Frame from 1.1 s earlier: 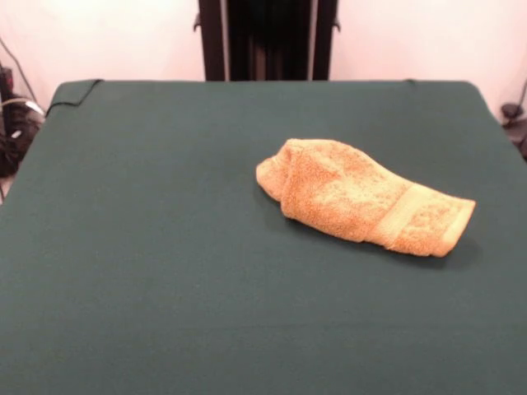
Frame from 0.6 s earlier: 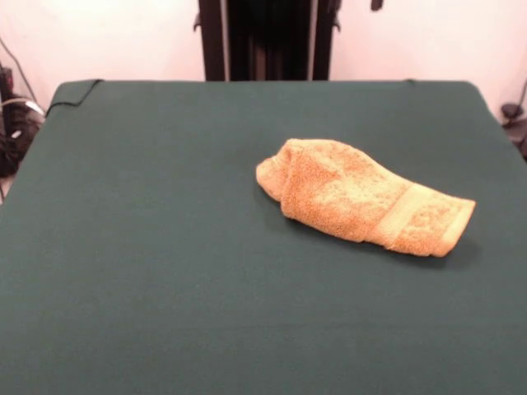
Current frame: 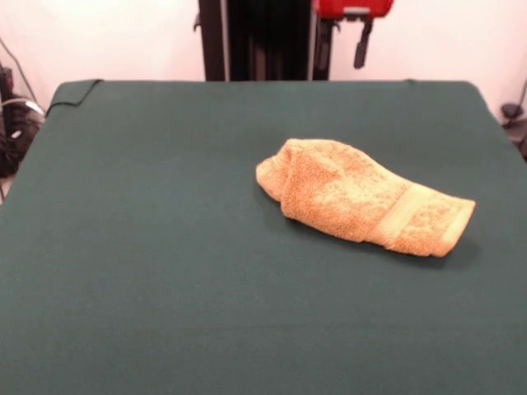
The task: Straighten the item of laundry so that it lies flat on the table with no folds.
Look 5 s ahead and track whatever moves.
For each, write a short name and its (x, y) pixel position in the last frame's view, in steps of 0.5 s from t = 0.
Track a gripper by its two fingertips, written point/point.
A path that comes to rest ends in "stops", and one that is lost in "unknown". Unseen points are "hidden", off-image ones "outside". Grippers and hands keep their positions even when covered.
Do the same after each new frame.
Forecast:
gripper: (355, 67)/(327, 67) (346, 85)/(320, 85) (339, 97)/(313, 97) (349, 102)/(322, 101) (385, 112)/(358, 112) (405, 134)/(376, 134) (415, 149)/(384, 150) (418, 156)/(385, 156) (415, 166)/(383, 167) (418, 177)/(388, 178) (413, 186)/(383, 187)

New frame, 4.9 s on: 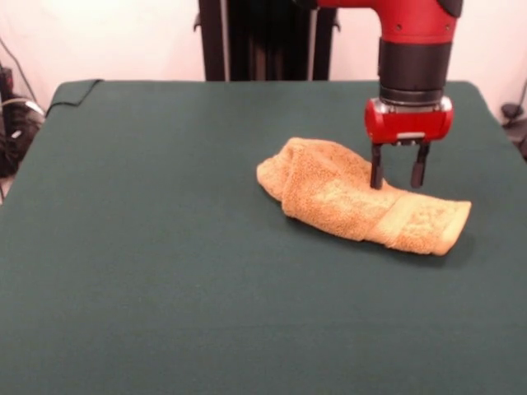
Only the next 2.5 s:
gripper: (413, 186)/(383, 187) (412, 189)/(383, 190) (399, 193)/(399, 193) (399, 195)/(399, 195) (395, 191)/(395, 191) (410, 182)/(378, 184)

